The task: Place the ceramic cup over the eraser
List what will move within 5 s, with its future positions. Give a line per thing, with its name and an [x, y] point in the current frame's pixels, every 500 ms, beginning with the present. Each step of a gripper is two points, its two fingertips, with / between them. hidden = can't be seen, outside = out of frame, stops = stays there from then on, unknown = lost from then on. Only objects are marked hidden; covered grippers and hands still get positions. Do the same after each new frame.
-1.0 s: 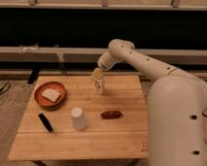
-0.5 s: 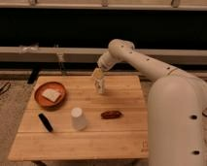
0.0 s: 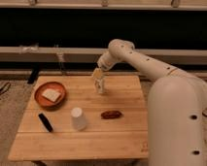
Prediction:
robot's right gripper: [91, 80]/[97, 65] [91, 80]/[97, 65] [91, 80]/[97, 65] [91, 80]/[96, 64] [88, 80]/[92, 63] [81, 97]/[84, 76] [78, 116]/[78, 93] [81, 119]/[79, 98] [81, 120]/[77, 100] [79, 122]/[74, 102] [78, 124]/[73, 104]

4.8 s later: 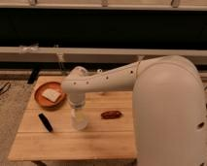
white cup: [79, 119] [79, 118] [78, 118] [76, 111] [64, 106] [57, 108] [50, 110] [46, 112] [45, 114] [43, 117] [44, 118]
robot's right gripper: [79, 123]/[73, 103] [78, 122]/[74, 107] [76, 116]/[75, 113] [74, 108]/[74, 106] [62, 102]/[61, 101] [50, 104]/[49, 102] [44, 108]/[43, 107] [42, 109]/[40, 108] [40, 112]/[39, 111] [39, 114]/[38, 113] [42, 120]/[32, 112]

